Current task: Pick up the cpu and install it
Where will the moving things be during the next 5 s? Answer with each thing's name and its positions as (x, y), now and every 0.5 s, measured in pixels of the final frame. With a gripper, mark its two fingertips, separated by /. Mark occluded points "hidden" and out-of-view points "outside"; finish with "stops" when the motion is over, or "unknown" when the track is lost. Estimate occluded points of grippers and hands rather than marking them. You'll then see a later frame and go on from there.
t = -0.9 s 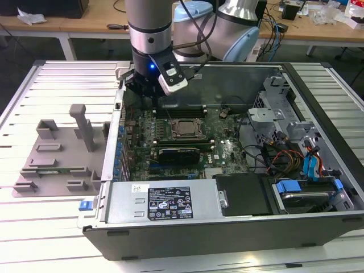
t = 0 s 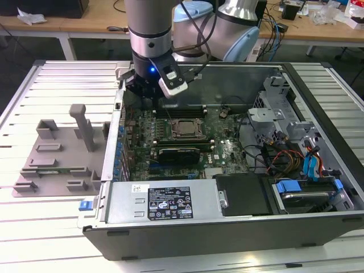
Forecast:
thin metal CPU socket lever: (169, 114) (169, 114) (169, 114) (169, 114) (171, 113) (177, 113) (181, 113) stops
gripper: (156, 107)/(156, 107) (156, 106)/(156, 106) (157, 105)/(157, 105) (159, 105)/(159, 105) (168, 106)/(167, 106) (173, 107)/(173, 107) (174, 107)/(174, 107) (176, 108)/(176, 108) (177, 109)/(177, 109) (179, 112)/(178, 112) (180, 113)/(180, 113)

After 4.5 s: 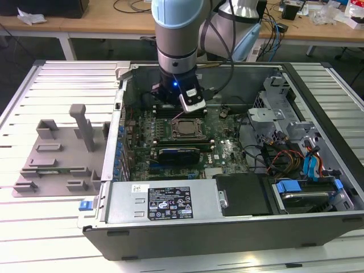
thin metal CPU socket lever: (181, 113) (182, 114) (182, 114) (183, 115) (184, 116) stops
gripper: (179, 112)/(178, 112) (180, 113)/(180, 113) (181, 113)/(181, 113) (186, 114)/(185, 114) (186, 113)/(186, 113) (187, 115)/(187, 115) (187, 117)/(187, 117) (187, 118)/(187, 118) (187, 118)/(187, 118) (188, 116)/(187, 116) (187, 115)/(187, 115)

